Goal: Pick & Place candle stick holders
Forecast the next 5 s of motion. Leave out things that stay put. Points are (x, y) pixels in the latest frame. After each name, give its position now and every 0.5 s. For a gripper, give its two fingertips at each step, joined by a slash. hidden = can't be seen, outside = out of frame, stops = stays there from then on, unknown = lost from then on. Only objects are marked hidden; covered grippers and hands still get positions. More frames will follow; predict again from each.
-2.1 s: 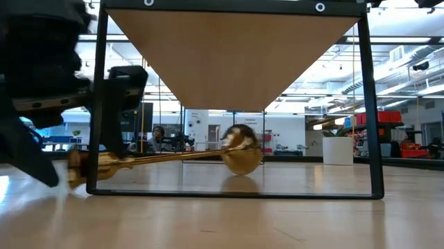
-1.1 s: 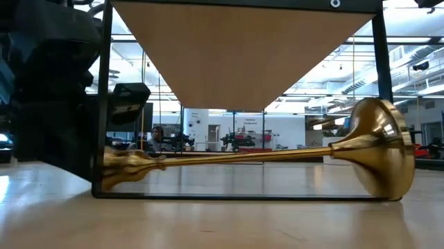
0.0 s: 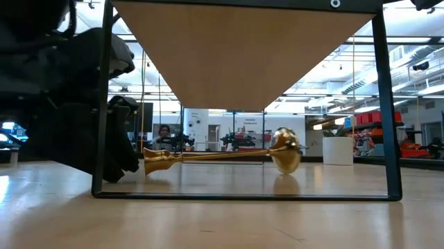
gold candlestick holder: (223, 154) (202, 153) (183, 152) (160, 152) (137, 152) (117, 151) (103, 151) (90, 151) (77, 151) (67, 151) (64, 150)
robot's left gripper: (123, 182)/(105, 192) (125, 180)/(103, 189) (143, 159)/(136, 171) (122, 140)/(114, 151) (122, 116)/(111, 130) (116, 114)/(108, 125) (89, 122)/(90, 126) (91, 128)/(98, 129) (78, 132)/(85, 134) (55, 145)/(64, 149) (37, 162)/(40, 164)
robot's right gripper: outside/(280, 10) outside/(280, 9) outside/(281, 10) outside/(281, 11) outside/(282, 15) (283, 2)/(282, 17) (285, 8)/(284, 22) (287, 3)/(284, 19) outside/(286, 12) outside/(288, 13) (298, 0)/(289, 16)

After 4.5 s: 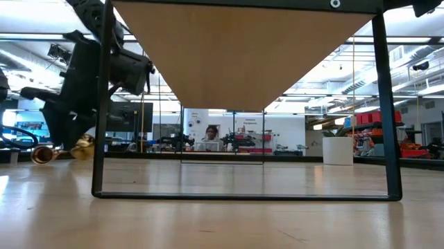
gold candlestick holder: (67, 151) (64, 150) (64, 147) (90, 101) (109, 60) hidden hidden hidden hidden hidden hidden
robot's left gripper: (55, 145)/(64, 149) (37, 162)/(40, 164) (37, 153)/(39, 155) (53, 97)/(55, 99) (85, 69)/(86, 69) (114, 23)/(116, 21) outside outside outside outside outside
robot's right gripper: outside/(288, 13) (298, 0)/(289, 16) (298, 1)/(289, 17) (298, 1)/(289, 17) outside/(288, 14) outside/(286, 9) outside outside outside outside outside

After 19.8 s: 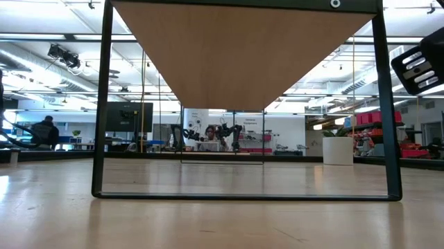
black candlestick holder: hidden hidden hidden hidden (434, 105) (410, 27) hidden hidden hidden hidden hidden

